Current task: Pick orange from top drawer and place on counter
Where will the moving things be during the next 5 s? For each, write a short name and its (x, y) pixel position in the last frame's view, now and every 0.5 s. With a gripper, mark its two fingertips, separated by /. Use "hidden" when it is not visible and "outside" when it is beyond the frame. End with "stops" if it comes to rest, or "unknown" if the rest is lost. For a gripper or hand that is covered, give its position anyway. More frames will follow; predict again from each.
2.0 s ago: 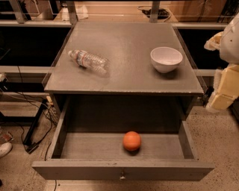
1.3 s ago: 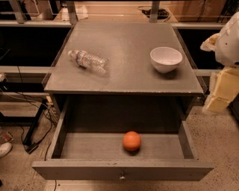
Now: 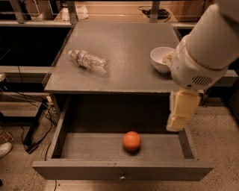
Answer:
robot gripper: (173, 129)/(165, 60) (156, 139)/(148, 74) (148, 142)/(142, 80) (144, 144)/(139, 84) (142, 143)/(137, 88) (147, 141)/(143, 93) (145, 144)/(142, 96) (141, 146)/(138, 99) (139, 145)/(136, 99) (141, 150)/(137, 105) (139, 150)/(136, 106)

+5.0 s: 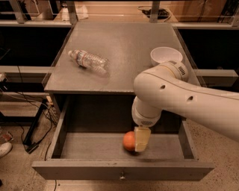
robot gripper: (139, 150)/(136, 106) (137, 150)/(134, 108) (135, 150)/(132, 108) (135, 150)/(132, 109) (136, 151)/(133, 111) (136, 152)/(134, 110) (138, 151)/(136, 107) (131, 150)/(129, 107) (130, 150)/(128, 107) (132, 151)/(130, 109) (135, 153)/(134, 112)

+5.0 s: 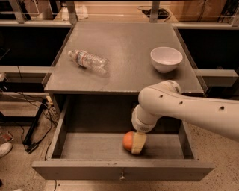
robot gripper: (135, 153)/(134, 112) (139, 155)/(136, 113) (139, 156)/(136, 116) (137, 158)/(132, 118) (133, 160)/(127, 118) (128, 161)/(122, 119) (127, 162)/(120, 119) (131, 162)/(126, 120) (135, 161)/(132, 121) (133, 155)/(131, 128) (132, 152)/(131, 131)

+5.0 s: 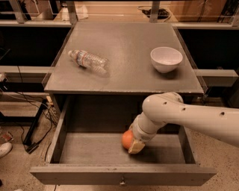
orange: (131, 140) (130, 141) (132, 142) (136, 136) (137, 133) (139, 123) (138, 116) (136, 102) (134, 96) (131, 85) (126, 72)
robot gripper: (132, 152)/(131, 131) (132, 153)/(131, 131) (133, 154)/(132, 132) (139, 150)/(137, 125) (140, 147)/(138, 121) (141, 137)/(139, 110) (140, 131)/(137, 102) (137, 118)/(135, 88) (136, 112)/(134, 81) (132, 100)/(130, 70) (128, 87)/(126, 59)

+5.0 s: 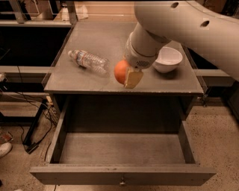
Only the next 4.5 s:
orange: (126, 72) (125, 68) (124, 64) (122, 62) (120, 65) (120, 68) (124, 69) (128, 68) (130, 68) (130, 68)
robot gripper: (128, 87)/(126, 59) (127, 82)/(125, 56) (126, 78)/(125, 53) (125, 76)/(123, 52) (123, 78)/(121, 55) (123, 79)/(121, 58) (127, 80)/(125, 59) (131, 79)/(129, 58) (133, 78)/(131, 58) (133, 78)/(131, 58)

